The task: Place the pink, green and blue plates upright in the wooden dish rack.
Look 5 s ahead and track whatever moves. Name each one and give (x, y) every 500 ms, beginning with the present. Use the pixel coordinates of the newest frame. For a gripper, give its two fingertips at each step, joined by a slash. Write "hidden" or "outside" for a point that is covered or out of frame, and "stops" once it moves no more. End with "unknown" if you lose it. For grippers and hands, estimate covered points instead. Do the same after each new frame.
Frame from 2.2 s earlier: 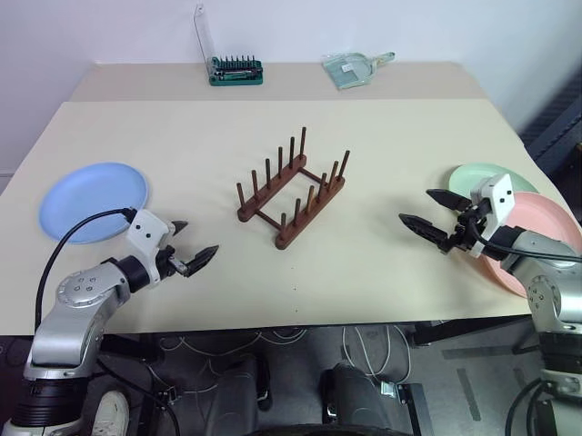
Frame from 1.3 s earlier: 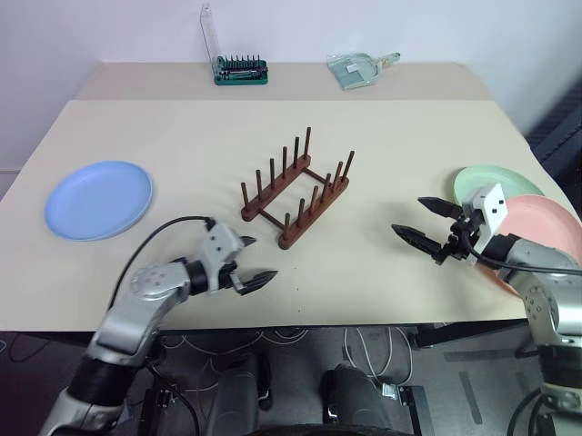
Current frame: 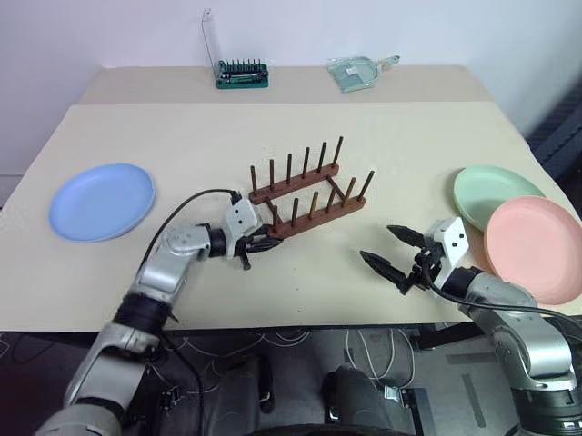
wooden dish rack: (310, 192) (340, 203) (340, 203) (341, 198) (341, 190) (339, 182) stops
pink plate: (535, 248) (535, 248) (535, 248) (535, 248) (535, 248) (535, 248) (535, 248) (535, 248) (536, 247) (520, 107) (457, 82)
left gripper: (275, 229)/(283, 240) (291, 223)/(298, 244) (275, 246)/(278, 260) (286, 235)/(291, 246) (292, 221)/(299, 232) (290, 212)/(298, 223) (300, 221)/(307, 232) (319, 232)/(324, 245) (316, 236)/(319, 249) (316, 235)/(320, 248) (307, 233)/(311, 245)
right gripper: (387, 226)/(359, 252) (391, 235)/(361, 258) (390, 248)/(381, 255) (386, 237)/(383, 240) (384, 225)/(380, 227) (382, 216)/(379, 219) (420, 233)/(409, 238) (479, 254)/(455, 261) (495, 256)/(487, 262) (475, 155)/(467, 161) (436, 117)/(430, 122)

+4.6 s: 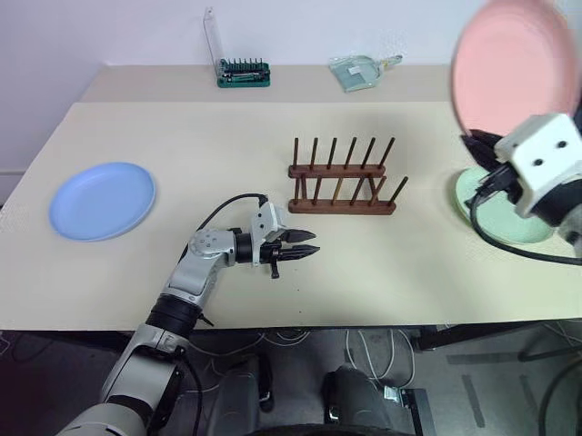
pink plate: (516, 73) (442, 85) (398, 99) (398, 119) (400, 140) (397, 151) stops
green plate: (501, 203) (501, 203) (501, 203) (501, 203) (501, 203) (501, 203) (501, 203) (512, 203) (506, 27) (410, 62) (370, 84)
left gripper: (316, 235)/(320, 248) (305, 232)/(309, 244) (297, 230)/(302, 242) (296, 229)/(301, 241) (295, 229)/(300, 241) (291, 232)/(296, 243) (296, 229)/(302, 242) (294, 233)/(299, 244) (296, 230)/(301, 242) (279, 210)/(285, 222) (272, 202)/(279, 214)
right gripper: (469, 130)/(461, 136) (427, 114)/(422, 118) (405, 108)/(401, 110) (411, 118)/(407, 121) (436, 122)/(424, 127) (511, 129)/(476, 139) (490, 198)/(458, 215) (480, 207)/(474, 213) (476, 59)/(469, 61) (409, 62)/(403, 64) (379, 70)/(374, 72)

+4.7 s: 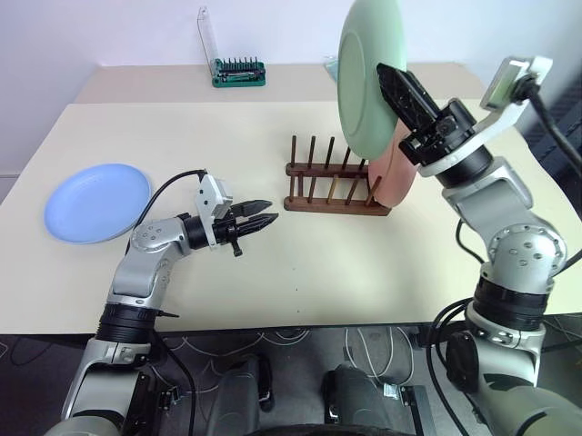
pink plate: (397, 151) (397, 151) (397, 151) (397, 151) (401, 151) (417, 154) (417, 154) (417, 154) (417, 154) (416, 153) (412, 153)
green plate: (372, 75) (368, 90) (364, 104) (360, 125) (354, 147) (352, 147) (352, 147) (352, 147) (352, 147) (351, 147) (346, 147)
blue plate: (98, 203) (98, 203) (98, 203) (98, 203) (98, 203) (98, 203) (98, 203) (98, 202) (100, 196) (139, 156) (226, 79)
left gripper: (272, 203)/(279, 214) (273, 201)/(280, 213) (273, 200)/(280, 212) (274, 200)/(280, 211) (274, 199)/(281, 211) (267, 191)/(277, 204) (189, 162)/(212, 174) (39, 175)/(60, 166) (53, 213)/(57, 219) (87, 157)/(89, 163) (165, 55)/(161, 60)
right gripper: (382, 64)/(376, 65) (378, 75)/(373, 77) (374, 86)/(369, 88) (369, 101)/(364, 103) (365, 107)/(359, 109) (363, 98)/(349, 104) (344, 102)/(308, 136) (313, 113)/(284, 159) (305, 118)/(276, 164) (301, 121)/(274, 169) (268, 130)/(254, 180)

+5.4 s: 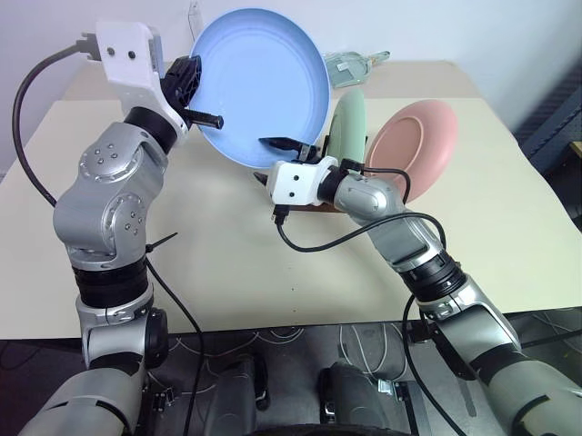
green plate: (346, 147) (346, 147) (346, 147) (343, 146) (342, 146) (346, 146) (345, 146) (360, 153) (366, 155) (370, 155) (366, 153)
blue plate: (258, 88) (254, 101) (242, 85) (286, 62) (300, 81) (303, 109) (298, 138) (297, 144) (299, 144) (304, 144) (304, 145)
left gripper: (199, 57)/(194, 59) (178, 56)/(201, 52) (45, 61)/(88, 42) (163, 160)/(197, 174) (213, 192)/(241, 220) (221, 197)/(247, 227) (221, 197)/(247, 226) (228, 197)/(254, 226) (240, 198)/(265, 227) (249, 200)/(271, 231) (251, 201)/(273, 233)
right gripper: (258, 139)/(253, 173) (254, 153)/(255, 165) (241, 139)/(239, 147) (278, 82)/(275, 85) (294, 84)/(290, 85) (296, 103)/(293, 105) (294, 109)/(284, 109) (332, 49)/(294, 72) (399, 111)/(381, 124) (408, 170)/(405, 174) (386, 172)/(383, 176)

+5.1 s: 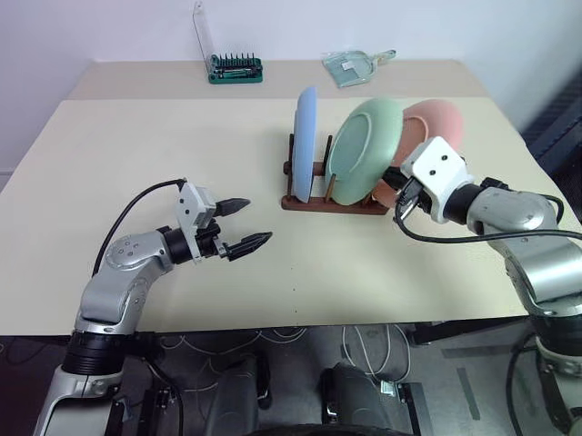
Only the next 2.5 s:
pink plate: (415, 154) (415, 154) (415, 154) (406, 154) (395, 154) (391, 154)
green plate: (364, 152) (348, 148) stops
left gripper: (251, 201)/(273, 233) (250, 200)/(273, 232) (255, 200)/(276, 233) (240, 196)/(263, 227) (220, 193)/(245, 221) (198, 193)/(226, 219)
right gripper: (383, 169)/(380, 173) (366, 162)/(363, 166) (499, 114)/(496, 118) (483, 146)/(480, 149) (475, 160)/(471, 163) (476, 175)/(472, 179)

